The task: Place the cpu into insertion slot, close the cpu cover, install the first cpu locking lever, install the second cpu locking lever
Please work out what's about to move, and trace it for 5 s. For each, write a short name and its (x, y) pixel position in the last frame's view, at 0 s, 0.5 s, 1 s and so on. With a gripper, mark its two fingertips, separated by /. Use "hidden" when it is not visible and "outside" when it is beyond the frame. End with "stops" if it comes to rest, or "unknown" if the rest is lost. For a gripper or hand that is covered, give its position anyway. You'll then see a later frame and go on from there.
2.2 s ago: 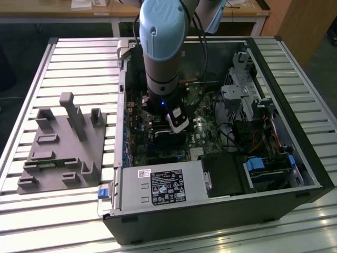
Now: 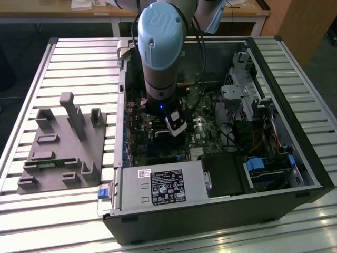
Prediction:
robot gripper: (160, 122)/(163, 122) (160, 119)/(163, 119) (161, 116)/(163, 116) (163, 116)/(166, 116) (166, 116)/(168, 116) (169, 116)/(171, 116) (169, 114)/(172, 114) (171, 112)/(173, 112) (172, 111)/(175, 111) stops

